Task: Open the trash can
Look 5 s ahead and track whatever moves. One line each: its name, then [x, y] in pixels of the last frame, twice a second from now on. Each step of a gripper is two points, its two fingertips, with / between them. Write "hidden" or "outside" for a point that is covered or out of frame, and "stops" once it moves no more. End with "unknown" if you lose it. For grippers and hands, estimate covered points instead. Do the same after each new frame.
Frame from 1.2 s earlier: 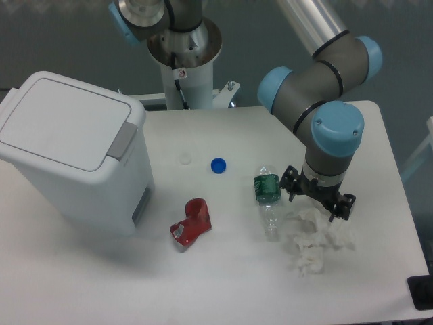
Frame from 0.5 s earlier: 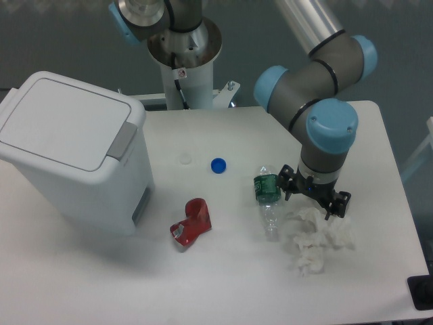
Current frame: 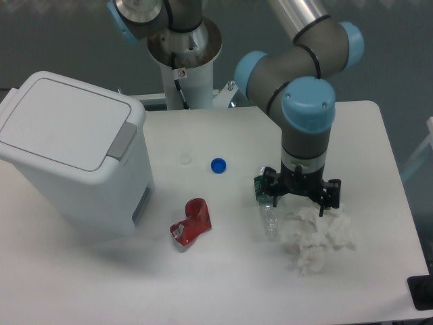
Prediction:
white trash can with hinged lid: [77, 150] [77, 150] [77, 150] [77, 150] [77, 150] [77, 150] [77, 150] [77, 150] [77, 150] [74, 140] [72, 137]
gripper: [320, 213]/[278, 205] [297, 207]/[261, 204] [221, 194]/[221, 194] [158, 160]/[158, 160] [142, 157]/[142, 157] [132, 153]/[132, 153] [126, 144]/[126, 144] [126, 145]/[126, 145] [126, 147]/[126, 147] [127, 148]/[127, 148] [140, 147]/[124, 143]

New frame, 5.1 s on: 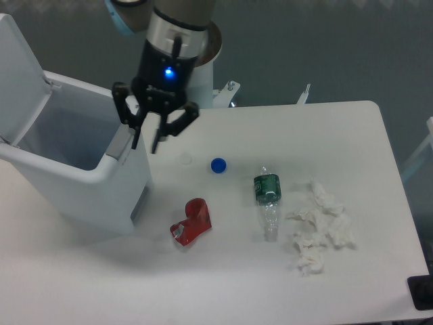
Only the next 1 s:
gripper: [154, 149]/[125, 142] [254, 162]/[205, 161] [296, 202]/[257, 190]

